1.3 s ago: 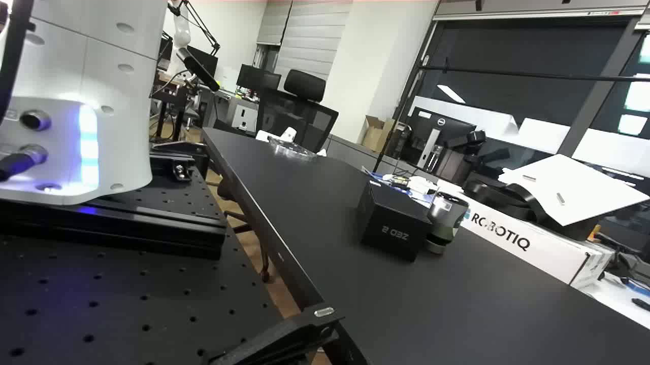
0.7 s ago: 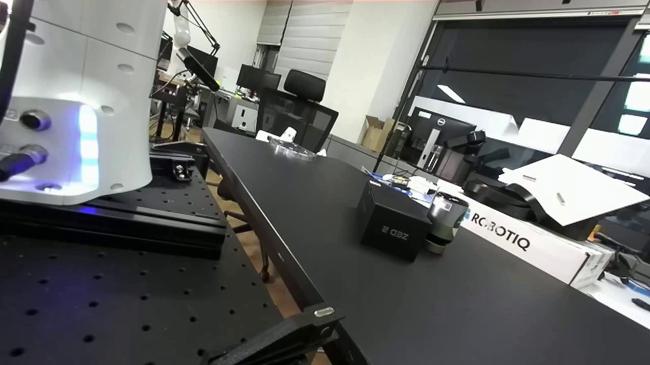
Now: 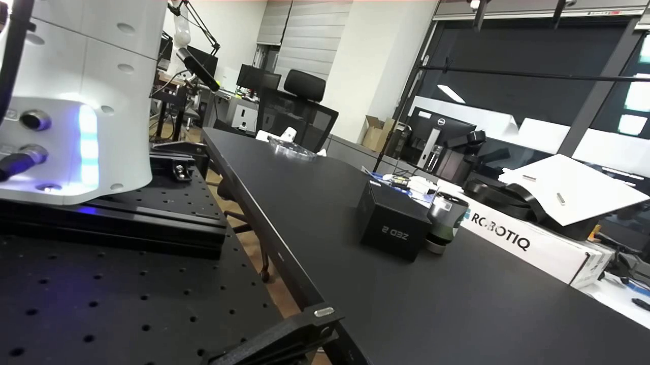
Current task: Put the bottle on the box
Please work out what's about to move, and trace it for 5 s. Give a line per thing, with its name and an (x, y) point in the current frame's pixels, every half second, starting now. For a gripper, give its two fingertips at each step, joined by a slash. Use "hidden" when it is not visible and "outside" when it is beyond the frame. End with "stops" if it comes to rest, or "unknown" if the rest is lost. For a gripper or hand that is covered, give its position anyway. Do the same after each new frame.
clear bottle with green contents: (443, 223) (443, 223) (443, 223) (443, 223) (443, 223) (443, 223) (443, 223) (444, 224) (441, 204) (437, 172) (431, 151)
black two-finger gripper: (477, 29)/(556, 26) (473, 95)/(533, 98) (468, 137)/(512, 144) (461, 158)/(492, 168) (454, 179)/(472, 192) (449, 191)/(471, 202) (443, 199)/(466, 209) (444, 201)/(462, 211) (442, 178)/(459, 189) (437, 144)/(457, 156) (430, 120)/(452, 132)

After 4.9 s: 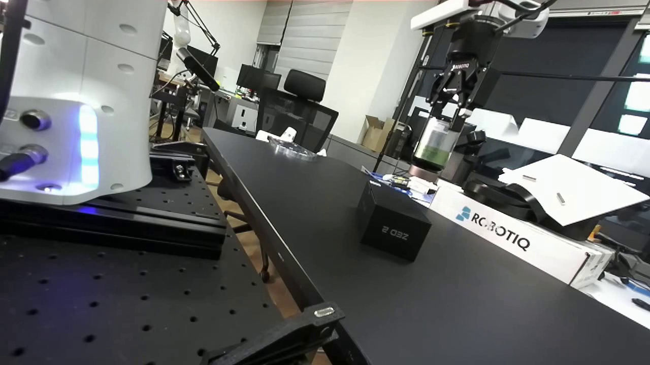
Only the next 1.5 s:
clear bottle with green contents: (435, 149) (421, 156) (408, 163) (395, 169)
black two-finger gripper: (434, 119)/(455, 131) (420, 125)/(442, 137) (406, 132)/(429, 143) (393, 138)/(417, 148)

